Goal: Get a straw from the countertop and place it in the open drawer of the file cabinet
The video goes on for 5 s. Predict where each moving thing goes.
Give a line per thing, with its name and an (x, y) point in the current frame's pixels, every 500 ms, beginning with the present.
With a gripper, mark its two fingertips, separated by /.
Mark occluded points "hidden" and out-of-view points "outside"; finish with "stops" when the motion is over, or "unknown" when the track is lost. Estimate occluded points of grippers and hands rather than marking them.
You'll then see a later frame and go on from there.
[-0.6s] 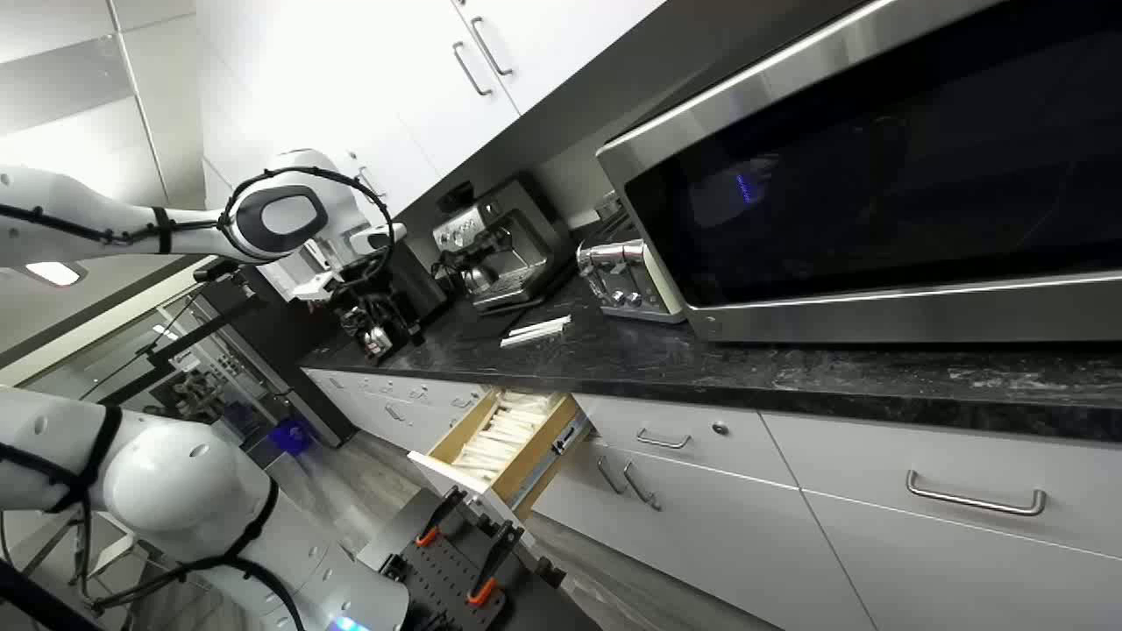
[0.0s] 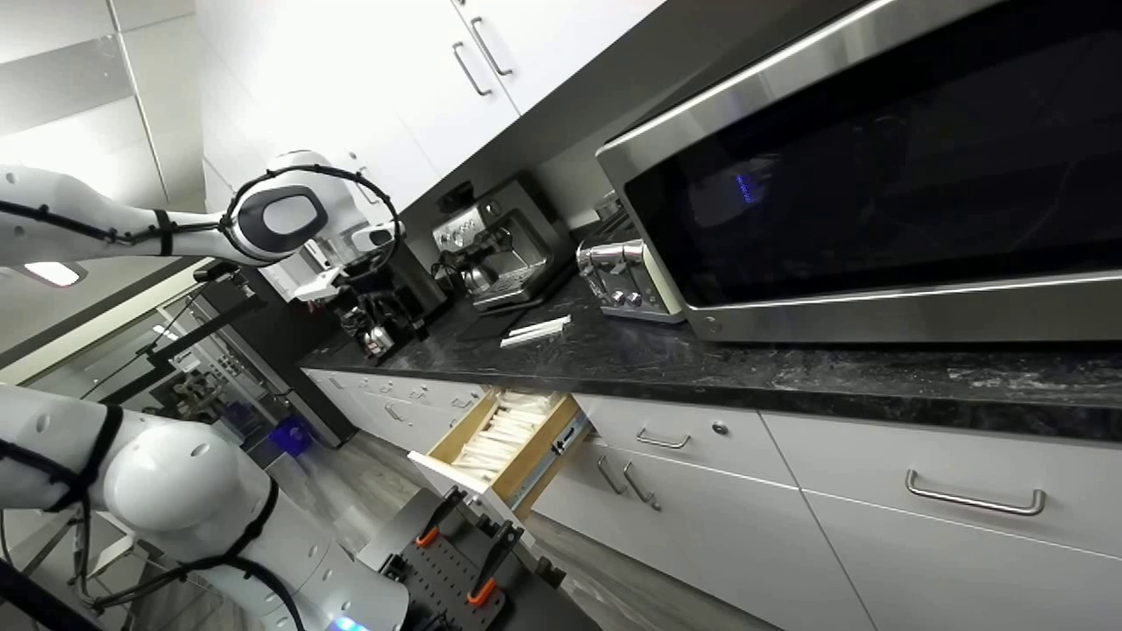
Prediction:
gripper: (425, 338)/(401, 339) (453, 305)/(424, 323) (468, 295)/(441, 316) (473, 291)/(447, 317) (497, 287)/(472, 314) (513, 300)/(494, 323) (511, 304)/(493, 327) (520, 329)/(510, 341) (528, 328)/(520, 339) (532, 327)/(525, 338) (530, 332)/(530, 333)

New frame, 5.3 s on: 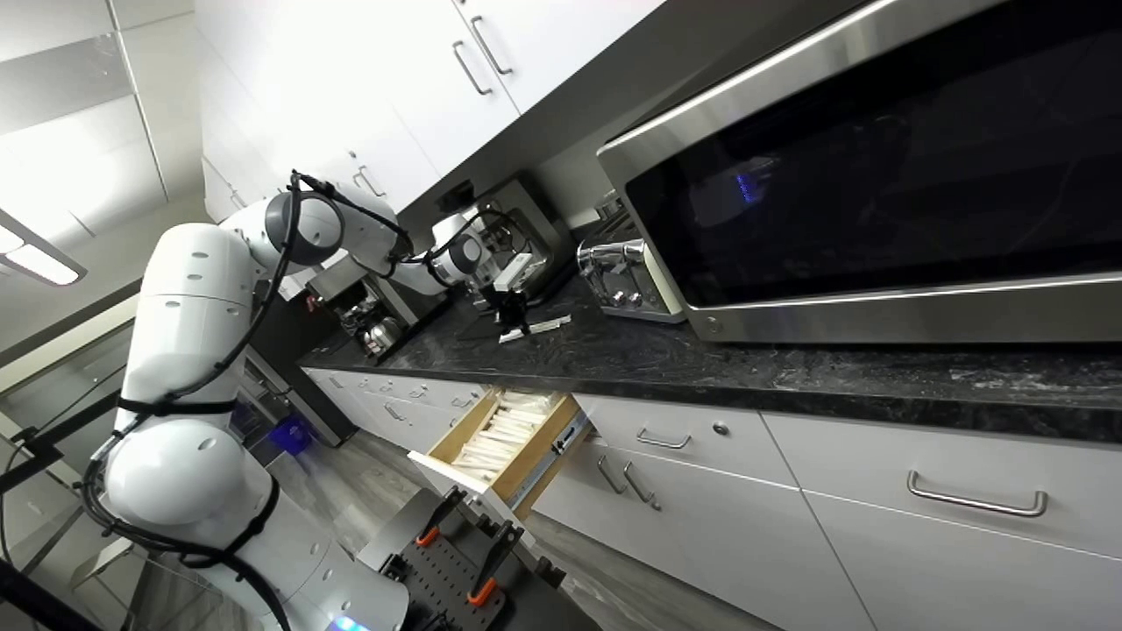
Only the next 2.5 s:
white wrapped straw: (528, 333) (495, 341) (470, 369) (453, 395) (489, 425) (489, 428)
gripper: (528, 331)/(528, 332) (495, 339)/(495, 339) (466, 376)/(466, 376) (467, 399)/(466, 400) (471, 385)/(459, 402) (466, 357)/(445, 388)

